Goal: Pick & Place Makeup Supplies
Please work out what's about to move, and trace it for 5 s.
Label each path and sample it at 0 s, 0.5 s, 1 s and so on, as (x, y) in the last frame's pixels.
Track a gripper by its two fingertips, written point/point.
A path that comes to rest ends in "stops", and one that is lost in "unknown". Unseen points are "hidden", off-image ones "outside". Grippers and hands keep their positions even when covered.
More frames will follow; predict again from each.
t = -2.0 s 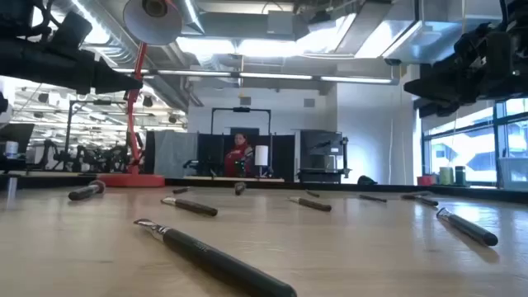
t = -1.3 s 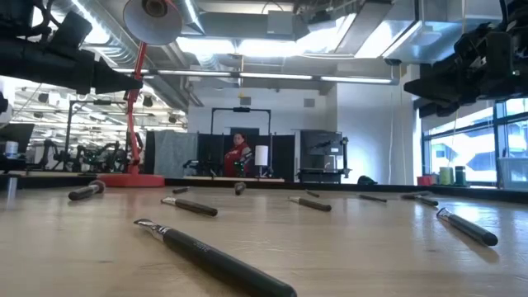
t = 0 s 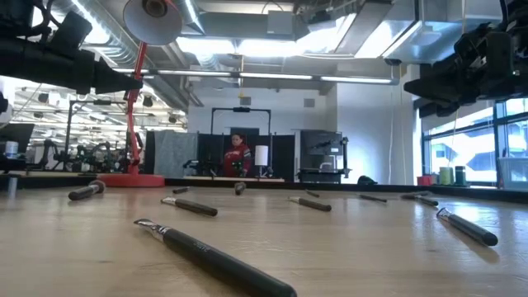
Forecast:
robot's left gripper: (142, 86)/(142, 86) (142, 85)/(142, 85) (142, 64)/(142, 64) (137, 69)/(137, 69) (161, 106)/(161, 106) (180, 117)/(180, 117) (174, 150)/(174, 150) (169, 152)/(174, 151) (168, 148)/(175, 147) (172, 141)/(179, 140) (178, 131)/(185, 130)
robot's right gripper: (403, 92)/(402, 93) (402, 92)/(402, 92) (399, 95)/(399, 96) (396, 124)/(397, 125) (395, 143)/(395, 143) (406, 136)/(407, 137) (437, 171)/(450, 175) (418, 192)/(441, 198) (402, 200)/(417, 204) (392, 197)/(402, 201) (396, 211)/(398, 212)

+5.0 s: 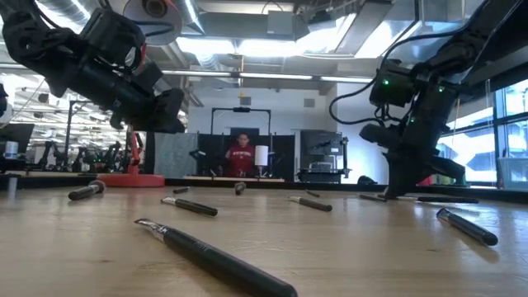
black-handled fan brush: (431, 198) (431, 167) hidden hidden hidden hidden hidden hidden hidden hidden hidden
robot's left gripper: (178, 131)/(185, 130) (185, 109)/(191, 108) (187, 129)/(193, 129) (202, 132)/(208, 131) (208, 130)/(214, 129) (211, 129)/(216, 129) (210, 133)/(215, 133) (209, 133)/(214, 133) (210, 134)/(216, 133) (213, 124)/(218, 122) (221, 115)/(226, 113)
robot's right gripper: (396, 211)/(398, 212) (389, 151)/(389, 151) (401, 47)/(401, 47) outside outside outside outside outside (411, 49)/(417, 53) (356, 135)/(371, 139) (350, 189)/(360, 190)

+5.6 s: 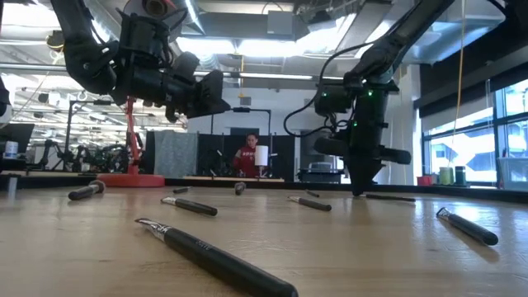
thin black makeup brush: (384, 197) (389, 167) (427, 87) (493, 16) hidden hidden hidden hidden hidden hidden hidden
robot's left gripper: (225, 111)/(230, 109) (225, 106)/(230, 104) (226, 107)/(231, 105) (222, 130)/(227, 130) (222, 132)/(227, 131) (223, 127)/(228, 127) (225, 122)/(230, 121) stops
robot's right gripper: (356, 200)/(357, 200) (357, 173)/(357, 173) (387, 69)/(387, 69) outside outside outside outside/(430, 4) (383, 59)/(392, 65) (311, 102)/(324, 110) (299, 137)/(312, 143) (298, 176)/(307, 176)

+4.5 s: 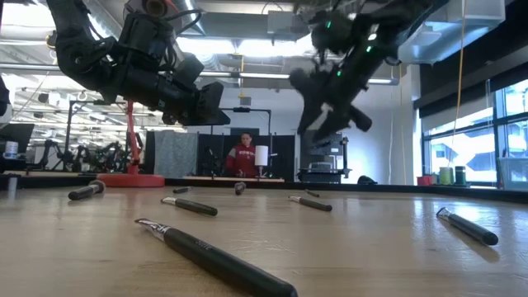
thin black makeup brush: (312, 193) (312, 193) (312, 193) (316, 188) (344, 143) (396, 76) hidden hidden hidden hidden hidden
robot's left gripper: (225, 123)/(230, 123) (225, 122)/(229, 122) (225, 122)/(229, 122) (225, 122)/(229, 122) (224, 122)/(228, 121) (224, 122)/(228, 121) (222, 129)/(226, 129) (219, 138)/(223, 138) (219, 138)/(223, 138) (219, 137)/(223, 137) (227, 134)/(231, 133)
robot's right gripper: (299, 137)/(312, 143) (298, 176)/(307, 176) (301, 192)/(308, 192) (303, 192)/(303, 192) (309, 130)/(309, 130) (369, 62)/(370, 62) outside outside outside outside (404, 41)/(407, 45)

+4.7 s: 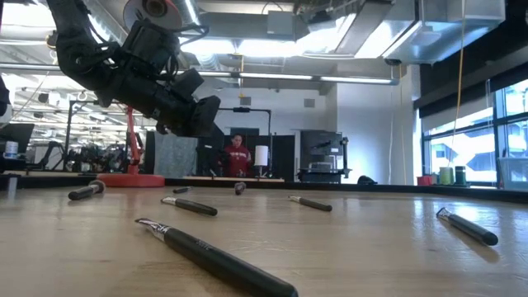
thick black powder brush: (240, 188) (240, 188) (240, 188) (240, 188) (240, 187) (275, 151) (323, 92) (340, 65) (340, 64) (366, 57) (410, 42)
robot's left gripper: (219, 137)/(223, 137) (247, 142)/(253, 141) (246, 170)/(260, 169) (234, 187)/(247, 184) (237, 184)/(238, 184) (280, 138)/(280, 138) (335, 58)/(335, 58) (342, 33)/(342, 33) (342, 31)/(343, 31) (343, 35)/(343, 35) (328, 54)/(334, 50)
robot's right gripper: outside (396, 77)/(402, 81) (408, 109)/(421, 110) (410, 110)/(422, 111) (410, 110)/(422, 111) (400, 119)/(413, 121) (369, 59)/(367, 78) (356, 33)/(351, 56) (334, 43)/(332, 64) (328, 53)/(327, 58) (386, 46)/(385, 51)

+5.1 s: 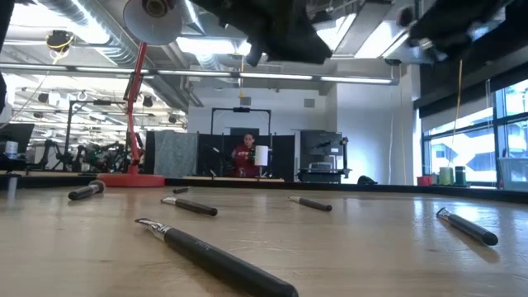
black and silver eyeshadow brush: (310, 203) (310, 203) (310, 203) (310, 203) (310, 203) (310, 203) (310, 203) (317, 202) (324, 201) (331, 200) (332, 200)
robot's left gripper: (323, 63)/(330, 58) (310, 77)/(318, 73) (306, 77)/(315, 73) (306, 82)/(315, 78) (308, 144)/(313, 146) (287, 180)/(282, 185) (287, 192)/(281, 196) (293, 200)/(289, 202) (287, 198)/(286, 198) (307, 138)/(307, 138) (281, 119)/(280, 120)
robot's right gripper: (411, 36)/(409, 41) outside outside outside (436, 55)/(439, 62) (451, 68)/(452, 74) (456, 69)/(456, 75) (455, 68)/(456, 75) (440, 57)/(442, 66) (394, 73)/(397, 83) (315, 148)/(324, 155)

